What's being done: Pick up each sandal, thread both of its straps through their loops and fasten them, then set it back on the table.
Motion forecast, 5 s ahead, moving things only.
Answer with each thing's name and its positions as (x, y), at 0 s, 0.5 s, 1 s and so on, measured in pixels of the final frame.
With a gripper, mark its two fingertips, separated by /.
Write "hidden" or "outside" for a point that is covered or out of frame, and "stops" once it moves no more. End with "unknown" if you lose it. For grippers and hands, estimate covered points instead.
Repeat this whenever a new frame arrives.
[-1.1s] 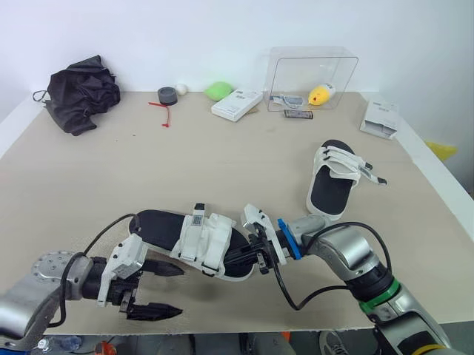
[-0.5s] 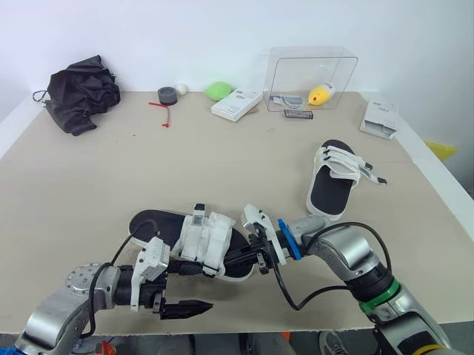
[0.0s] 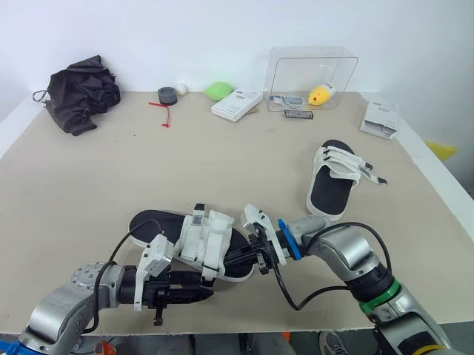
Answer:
white sandal with black insole: (193, 243) (193, 243) (190, 246) (193, 243) (194, 244) (194, 244) (195, 244) (197, 245) (197, 243) (197, 242) (201, 249)
left gripper: (213, 282)/(214, 292) (204, 299)/(202, 304) (213, 296)/(211, 302) (233, 229)/(233, 231) (235, 212)/(234, 214) (236, 195)/(235, 197) (216, 194)/(217, 201) (184, 203)/(186, 220) (177, 218)/(178, 238) (176, 234)/(176, 256) (188, 257)/(193, 266)
right gripper: (218, 260)/(220, 264) (218, 260)/(220, 264) (219, 263)/(221, 267) (221, 262)/(222, 266) (220, 263)/(221, 266) (219, 264)/(220, 267) (235, 250)/(236, 254) (262, 227)/(262, 230) (277, 227)/(277, 230) (290, 232)/(290, 236) (284, 231)/(284, 235)

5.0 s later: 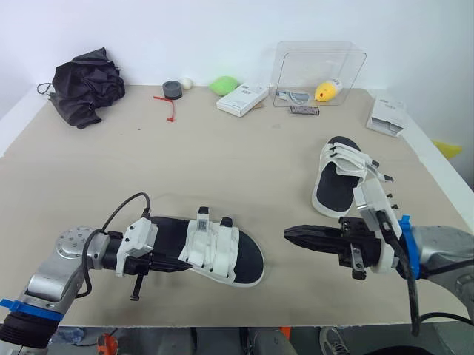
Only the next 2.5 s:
white sandal with black insole: (201, 249) (188, 224) (160, 182) (145, 177) (141, 176) (141, 177)
left gripper: (188, 257)/(193, 266) (183, 225)/(188, 231) (165, 171)/(172, 173) (151, 160)/(170, 161) (155, 182)/(180, 189) (147, 222)/(167, 234)
right gripper: (284, 231)/(284, 235) (276, 207)/(276, 210) (260, 172)/(259, 175) (253, 173)/(252, 176) (268, 182)/(268, 185) (282, 209)/(282, 212)

